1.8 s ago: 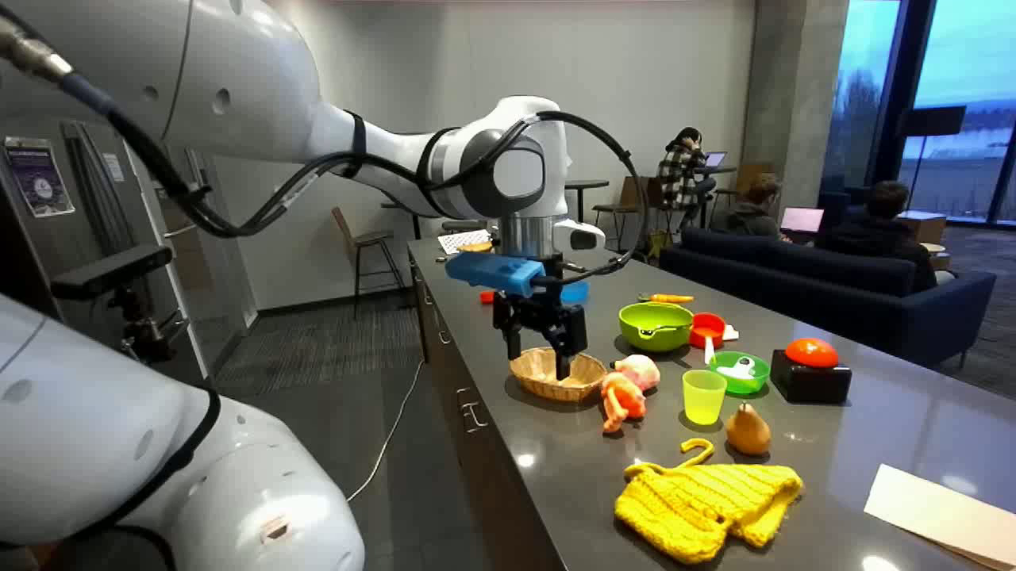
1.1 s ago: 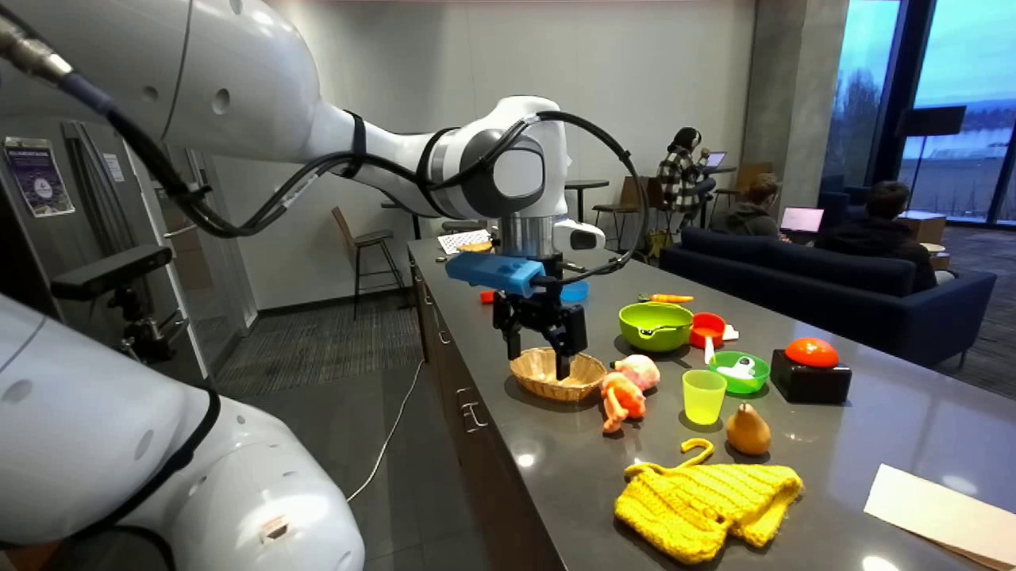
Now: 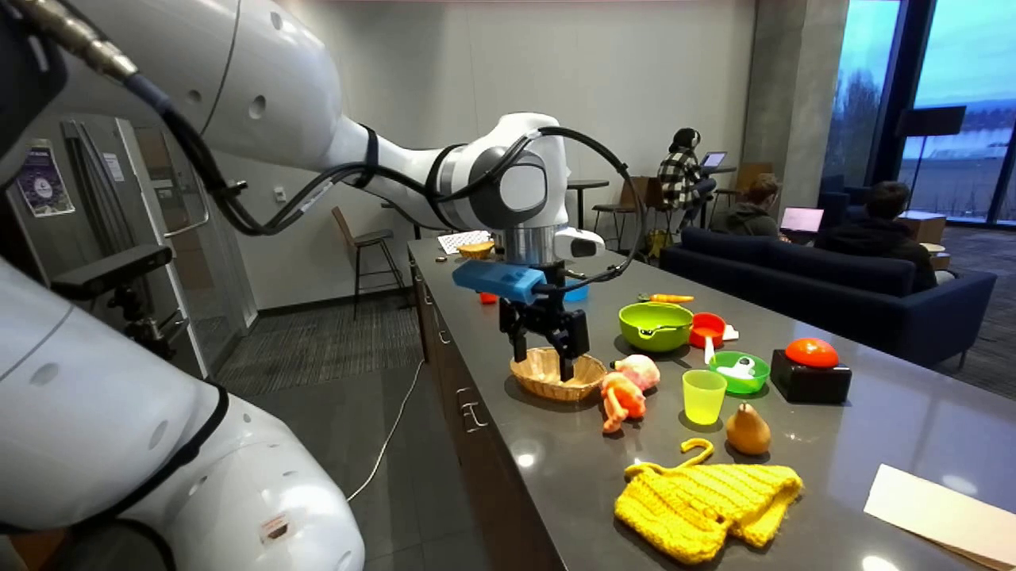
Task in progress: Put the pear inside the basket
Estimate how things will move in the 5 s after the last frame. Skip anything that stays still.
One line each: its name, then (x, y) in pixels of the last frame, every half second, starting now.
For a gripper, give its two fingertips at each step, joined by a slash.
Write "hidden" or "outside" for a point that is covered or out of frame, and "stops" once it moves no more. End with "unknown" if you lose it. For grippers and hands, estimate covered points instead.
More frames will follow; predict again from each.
gripper: (566, 380)/(522, 363) (602, 376)/(564, 356) (605, 375)/(568, 355) (605, 375)/(568, 355) (603, 376)/(566, 356) (613, 368)/(576, 349) (658, 378)/(621, 358) (689, 378)/(652, 358) (715, 383)/(678, 362) (731, 392)/(695, 369) (751, 403)/(716, 380)

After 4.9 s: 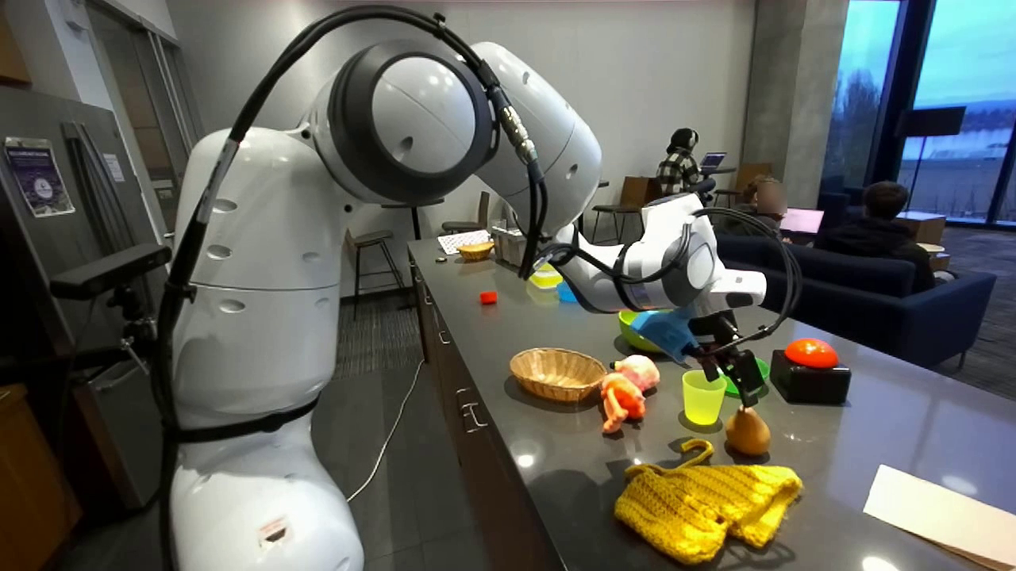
brown pear: (748, 431) (748, 431) (748, 431) (748, 431) (748, 431) (746, 431) (737, 418) (721, 389) (710, 366) (693, 350) (644, 334)
yellow plastic cup: (703, 397) (703, 397) (703, 397) (703, 397) (703, 397) (703, 397) (702, 397) (692, 393) (677, 394) (667, 400) (667, 403)
gripper: (750, 402)/(715, 379) (749, 410)/(714, 387) (753, 414)/(718, 391) (755, 412)/(723, 389) (748, 417)/(732, 404) (746, 415)/(736, 407) (737, 406)/(727, 398) (718, 373)/(708, 367) (708, 350)/(697, 345) (700, 341)/(689, 336) (649, 315)/(639, 312)

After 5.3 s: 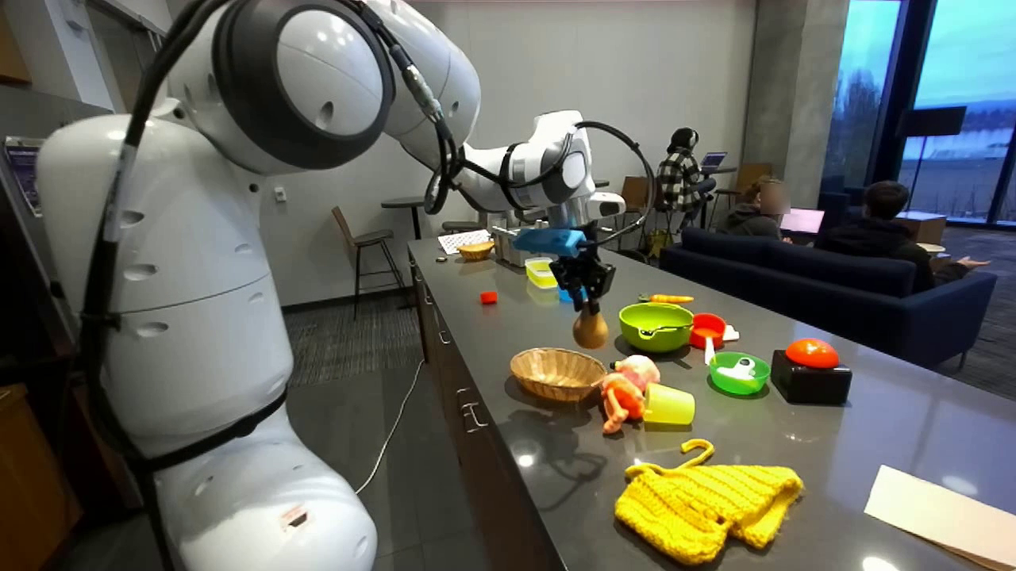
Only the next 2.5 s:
brown pear: (591, 327) (552, 336) (534, 350) (530, 357) (549, 349) (569, 342)
gripper: (594, 313)/(583, 310) (556, 321)/(545, 319) (535, 339)/(524, 337) (530, 342)/(518, 340) (549, 318)/(537, 318) (574, 326)/(562, 326)

